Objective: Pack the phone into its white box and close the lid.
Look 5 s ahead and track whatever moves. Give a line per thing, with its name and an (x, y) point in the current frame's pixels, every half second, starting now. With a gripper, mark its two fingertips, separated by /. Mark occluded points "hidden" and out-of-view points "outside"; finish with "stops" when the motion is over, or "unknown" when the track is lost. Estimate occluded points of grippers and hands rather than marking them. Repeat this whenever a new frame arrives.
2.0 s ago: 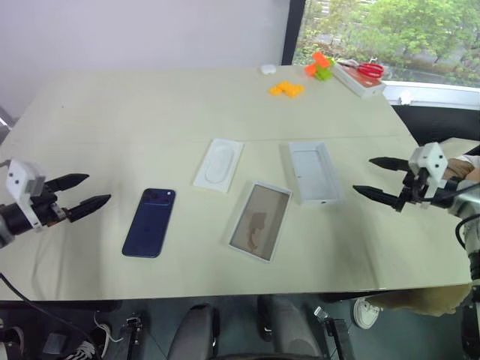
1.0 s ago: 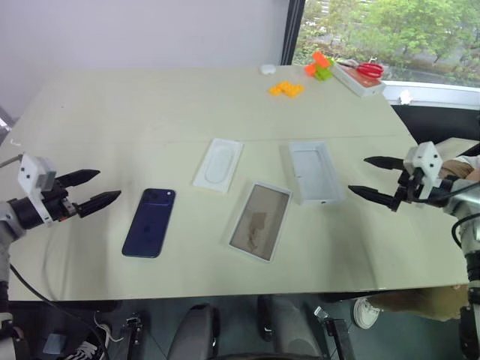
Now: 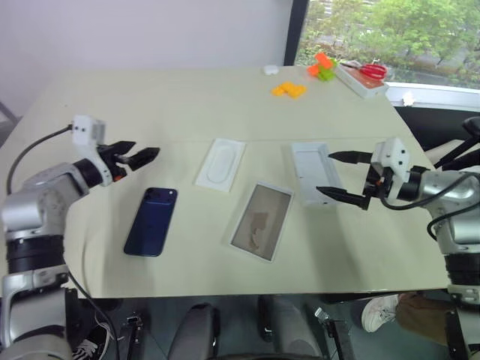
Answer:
white molded insert tray: (219, 164) (219, 164) (219, 164) (224, 167) (223, 158) (222, 169) (248, 194) (255, 211) (257, 213) stops
left gripper: (137, 142)/(160, 148) (187, 146)/(210, 150) (209, 157)/(229, 156) (211, 162)/(220, 157) (212, 151)/(217, 146) (211, 159)/(216, 155) (238, 181)/(242, 177) (245, 197)/(251, 193) (246, 198)/(260, 196) (243, 200)/(267, 200) (242, 205)/(270, 211)
right gripper: (328, 155)/(315, 187) (314, 152)/(300, 184) (315, 152)/(301, 184) (317, 151)/(302, 183) (317, 151)/(302, 183) (323, 158)/(310, 189) (329, 178)/(319, 211) (332, 175)/(321, 208) (332, 172)/(321, 205) (333, 170)/(320, 202) (332, 168)/(320, 201)

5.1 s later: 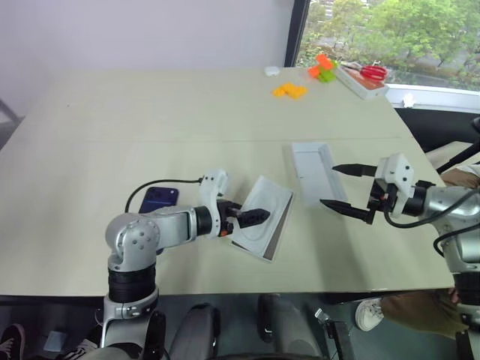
left gripper: (242, 206)/(271, 214) (245, 211)/(263, 217) (248, 208)/(260, 211) (255, 209)/(264, 210) (256, 211)/(265, 212) (258, 212)/(266, 214) (253, 215)/(260, 218) (256, 213)/(262, 215) (258, 211)/(264, 213) (247, 196)/(256, 200) (200, 175)/(217, 187)
right gripper: (331, 168)/(319, 200) (332, 168)/(319, 200) (330, 168)/(318, 200) (329, 167)/(317, 199) (329, 167)/(317, 198) (330, 167)/(317, 198) (330, 166)/(317, 197) (331, 165)/(317, 196) (332, 163)/(317, 194) (329, 162)/(314, 193) (313, 165)/(299, 196)

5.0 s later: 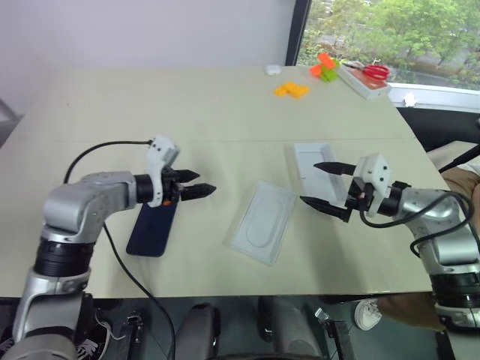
white molded insert tray: (263, 221) (263, 221) (263, 221) (263, 221) (263, 221) (260, 216) (256, 207) (253, 205) (250, 204) stops
white box base with brown interior: (263, 222) (263, 222) (263, 222) (263, 222) (263, 222) (260, 217) (256, 208) (253, 206) (250, 204) stops
left gripper: (200, 175)/(217, 187) (182, 182)/(196, 199) (182, 174)/(194, 197) (187, 170)/(200, 193) (187, 168)/(202, 192) (187, 166)/(202, 191) (187, 166)/(203, 191) (182, 168)/(198, 190) (137, 179)/(151, 185) (118, 201)/(123, 201) (130, 214)/(136, 210)
right gripper: (313, 165)/(299, 196) (299, 173)/(288, 206) (291, 174)/(278, 200) (278, 175)/(265, 200) (278, 184)/(269, 199) (275, 181)/(268, 191) (259, 171)/(257, 182) (263, 137)/(254, 160) (233, 161)/(227, 184) (209, 191)/(207, 197) (200, 205)/(199, 207)

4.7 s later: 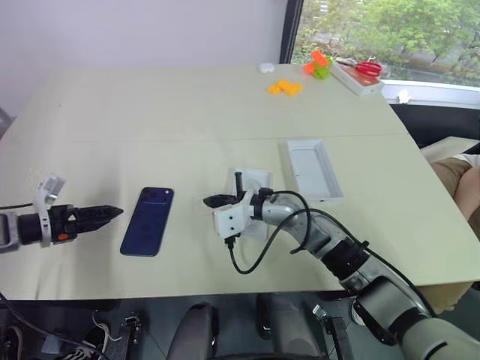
dark blue phone: (149, 223) (158, 224) (165, 225) (169, 225) (169, 224) (169, 224) (169, 224) (174, 225) (185, 227) (188, 227) (192, 227)
left gripper: (119, 211)/(124, 211) (138, 216)/(144, 210) (149, 220)/(155, 212) (153, 222)/(158, 213) (154, 222)/(159, 213) (153, 222)/(158, 213) (153, 222)/(159, 213) (158, 222)/(164, 212) (167, 229)/(172, 219) (170, 230)/(175, 220) (173, 231)/(178, 221)
right gripper: (204, 199)/(203, 201) (198, 209)/(197, 212) (198, 212)/(198, 214) (204, 205)/(205, 208) (225, 191)/(225, 193) (241, 185)/(242, 187) (247, 203)/(248, 205) (229, 207)/(230, 210) (214, 210)/(215, 212) (216, 208)/(217, 210) (218, 207)/(219, 210)

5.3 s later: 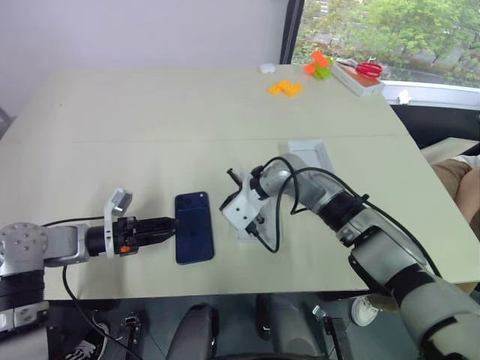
dark blue phone: (194, 227) (193, 227) (193, 227) (193, 227) (192, 228) (192, 228) (191, 228) (188, 229) (183, 231) (186, 230) (191, 226)
left gripper: (175, 231)/(180, 221) (175, 229)/(184, 217) (175, 228)/(186, 215) (175, 227)/(187, 214) (175, 228)/(185, 214) (174, 227)/(183, 213) (176, 227)/(187, 214) (179, 229)/(192, 215) (175, 230)/(188, 218) (162, 233)/(171, 223) (171, 226)/(182, 214)
right gripper: (219, 208)/(221, 210) (219, 206)/(220, 208) (212, 206)/(213, 208) (185, 211)/(185, 213) (200, 201)/(200, 204) (209, 208)/(209, 211) (210, 212)/(210, 214) (205, 217)/(205, 220) (200, 219)/(200, 222) (202, 217)/(202, 219) (207, 215)/(207, 217)

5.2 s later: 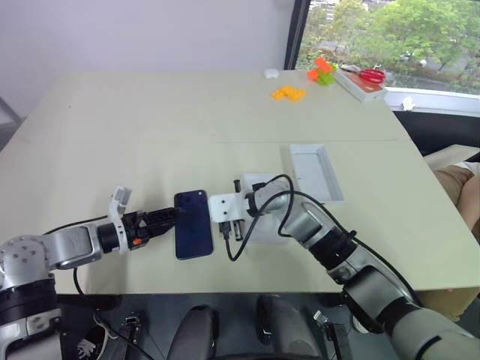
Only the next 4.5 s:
dark blue phone: (193, 224) (192, 224) (190, 223) (190, 222) (189, 217) (189, 224) (190, 231) (189, 229) (173, 226) (166, 218)
left gripper: (175, 223)/(186, 211) (174, 223)/(189, 210) (173, 221)/(187, 206) (175, 219)/(190, 205) (194, 216)/(206, 203) (201, 218)/(212, 207) (198, 222)/(208, 213) (191, 221)/(199, 216) (175, 217)/(181, 212) (171, 207)/(176, 202)
right gripper: (209, 214)/(209, 216) (209, 214)/(209, 216) (209, 214)/(209, 216) (209, 214)/(209, 216) (208, 213)/(208, 215) (206, 213)/(206, 216) (205, 214)/(205, 216) (205, 213)/(204, 216) (207, 184)/(202, 201) (239, 175)/(232, 203)

